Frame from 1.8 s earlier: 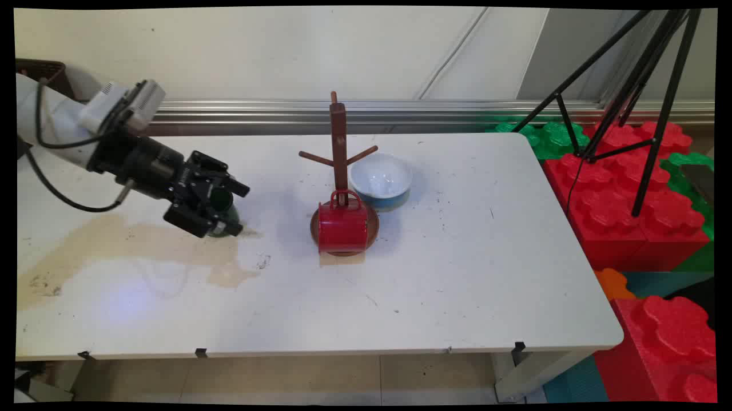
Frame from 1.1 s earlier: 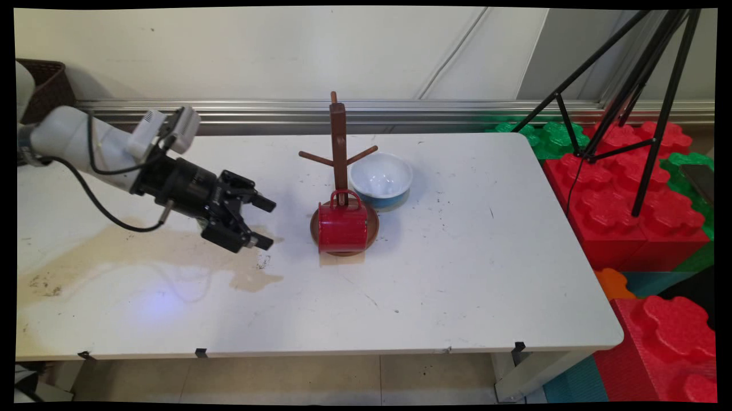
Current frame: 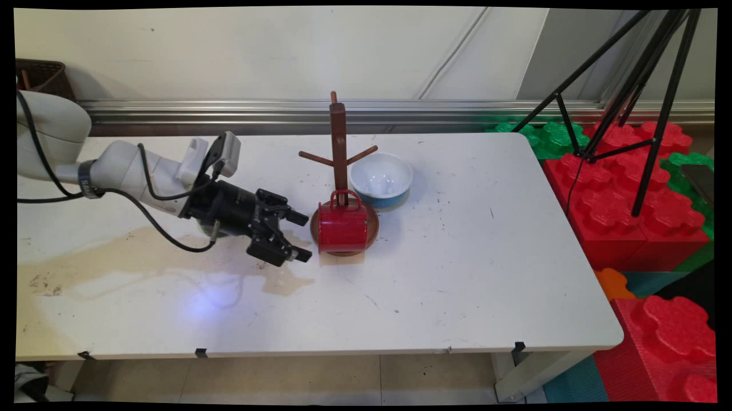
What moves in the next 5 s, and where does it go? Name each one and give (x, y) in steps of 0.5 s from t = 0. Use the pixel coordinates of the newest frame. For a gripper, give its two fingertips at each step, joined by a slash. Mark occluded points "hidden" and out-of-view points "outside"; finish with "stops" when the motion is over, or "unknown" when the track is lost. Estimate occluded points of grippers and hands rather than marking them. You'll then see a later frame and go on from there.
black robot gripper: (307, 221)/(310, 257) (316, 221)/(318, 257) (322, 221)/(325, 256) (326, 221)/(329, 255) (329, 220)/(332, 255) (332, 225)/(334, 251) (335, 231)/(337, 244) (337, 235)/(338, 241) (336, 236)/(337, 242) stops

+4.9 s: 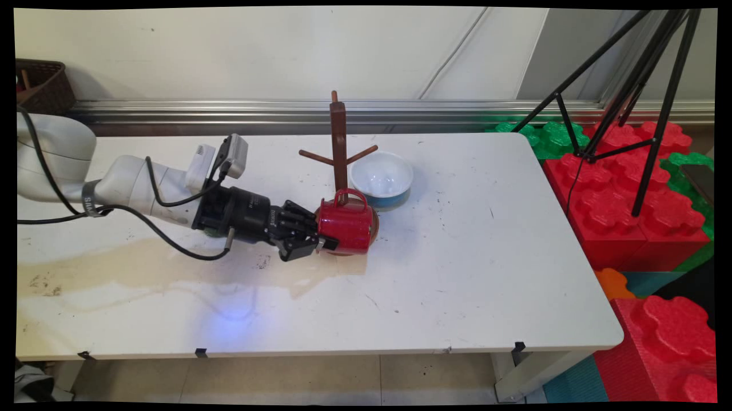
red mug: (345, 225) (338, 228) (323, 234) (303, 239) (281, 243) (257, 245) (235, 247) (216, 251) (205, 255) (202, 255) (198, 256)
black robot gripper: (335, 240)/(336, 245) (327, 244)/(328, 249) (312, 250)/(311, 256) (290, 255)/(289, 261) (266, 259)/(265, 265) (242, 260)/(240, 266) (218, 262)/(216, 267) (199, 265)/(197, 271) (190, 267)/(187, 273) (186, 268)/(183, 274) (183, 269)/(179, 275)

